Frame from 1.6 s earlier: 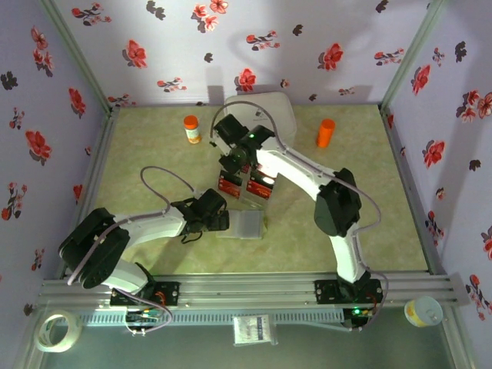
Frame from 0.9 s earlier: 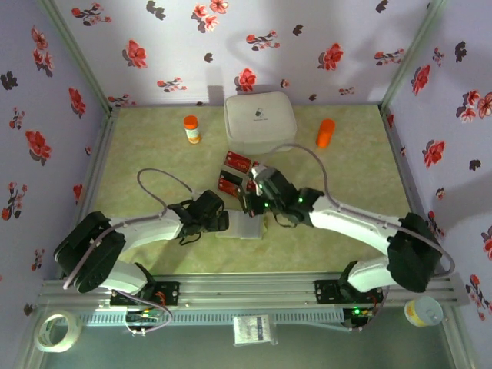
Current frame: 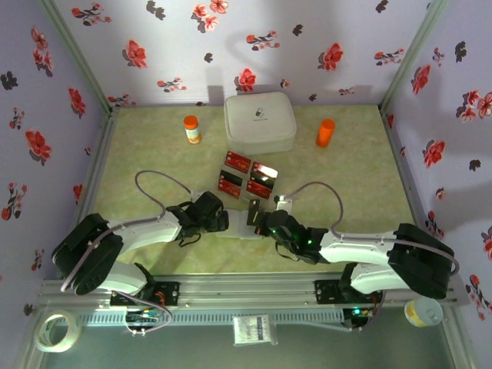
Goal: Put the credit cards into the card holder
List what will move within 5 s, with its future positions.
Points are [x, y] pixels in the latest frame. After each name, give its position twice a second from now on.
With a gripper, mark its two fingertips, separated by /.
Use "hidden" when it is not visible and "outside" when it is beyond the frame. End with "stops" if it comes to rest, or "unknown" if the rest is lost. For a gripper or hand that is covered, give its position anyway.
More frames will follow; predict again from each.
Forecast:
black credit card: [253, 212] [255, 206] [256, 202] [247, 211] [243, 218] [244, 219] [244, 220] stops
robot's right gripper: [258, 214]/[259, 214] [265, 206]/[265, 206] [262, 202]/[262, 202] [252, 215]/[252, 215] [248, 219]/[249, 219] [248, 221]/[249, 221] [249, 222]/[249, 222] stops

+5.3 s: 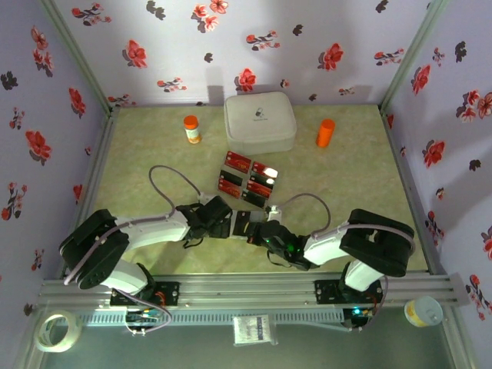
black credit card: [241, 223] [241, 224] [241, 224] [239, 224] [237, 224] [233, 224] [228, 224] stops
robot's left gripper: [196, 224]/[223, 226] [196, 224]/[223, 226] [196, 224]/[223, 226] [196, 224]/[223, 226] [196, 224]/[223, 226] [195, 224]/[222, 226] [187, 225]/[214, 226] stops
robot's right gripper: [248, 226]/[248, 226] [247, 226]/[248, 227] [247, 227]/[247, 227] [243, 227]/[243, 227] [244, 223]/[248, 224] [241, 225]/[242, 225] [235, 224]/[235, 224] [235, 221]/[235, 221] [236, 218]/[236, 218] [234, 219]/[234, 219] [243, 213]/[244, 213]

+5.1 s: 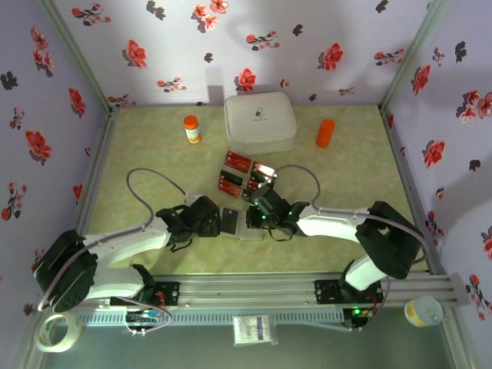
robot's left gripper: [186, 223]/[213, 223] [196, 208]/[224, 208] [209, 205]/[237, 206] [217, 215]/[244, 218] [216, 220]/[243, 222] [214, 223]/[240, 225] [216, 224]/[241, 225] [219, 226]/[243, 227] [219, 226]/[240, 227] stops
robot's right gripper: [249, 217]/[250, 217] [246, 215]/[247, 215] [258, 215]/[258, 215] [259, 217]/[260, 217] [254, 218]/[255, 218] [252, 217]/[252, 217] [249, 218]/[249, 218] [247, 217]/[247, 217] [246, 217]/[248, 217] [243, 211]/[253, 214] [239, 212]/[250, 215]

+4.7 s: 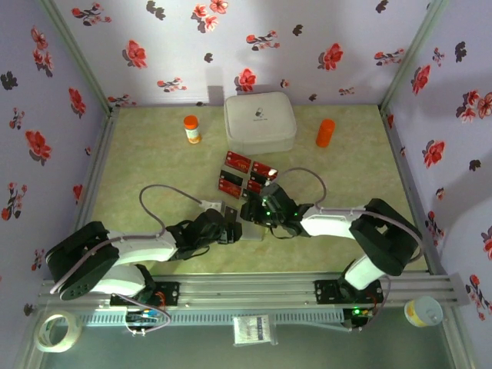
robot's left gripper: [219, 226]/[239, 227] [218, 227]/[239, 228] [201, 217]/[225, 217] [186, 221]/[210, 218] [188, 228]/[213, 227] [195, 224]/[220, 224] stops
robot's right gripper: [243, 212]/[253, 215] [237, 211]/[247, 214] [223, 206]/[236, 210] [217, 210]/[230, 214] [215, 208]/[228, 212] [212, 207]/[224, 212] [213, 204]/[225, 210] [229, 210]/[232, 211] [236, 218]/[236, 218] stops

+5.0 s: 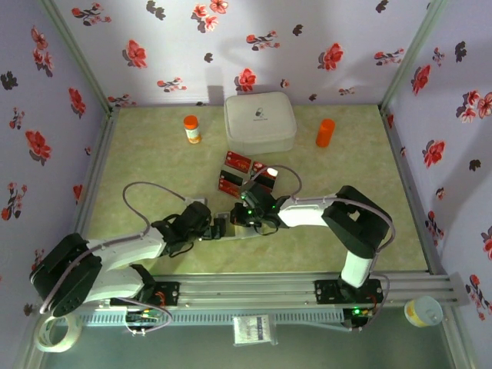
black credit card: hidden hidden [254, 198] hidden [254, 198] [254, 198] [253, 199] [249, 199] [246, 199] [248, 203] [250, 214]
robot's right gripper: [232, 219]/[232, 219] [232, 217]/[235, 217] [242, 221]/[245, 221] [246, 190]/[254, 190] [251, 190]/[259, 187] [251, 194]/[258, 189] [251, 196]/[257, 192] [254, 195]/[254, 194] [251, 192]/[251, 191] [251, 198]/[251, 198] [256, 213]/[256, 213]

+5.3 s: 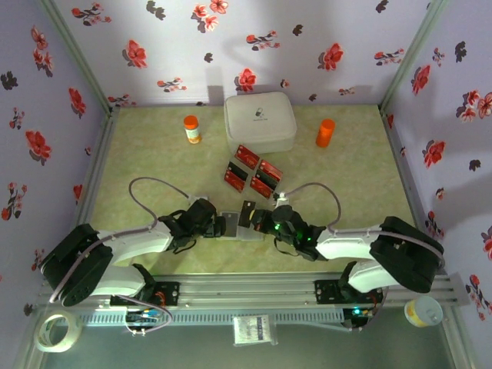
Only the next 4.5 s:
black credit card: [247, 214] [247, 218] [245, 218] [245, 219] [245, 221] [244, 224] [243, 226] [242, 227] [239, 226] [236, 226]
robot's right gripper: [253, 214]/[253, 214] [253, 218]/[253, 218] [252, 218]/[252, 218] [252, 220]/[252, 220] [252, 220]/[252, 220] [250, 223]/[250, 223] [251, 226]/[251, 226] [250, 227]/[251, 227] [247, 226]/[248, 226] [238, 224]/[243, 226]

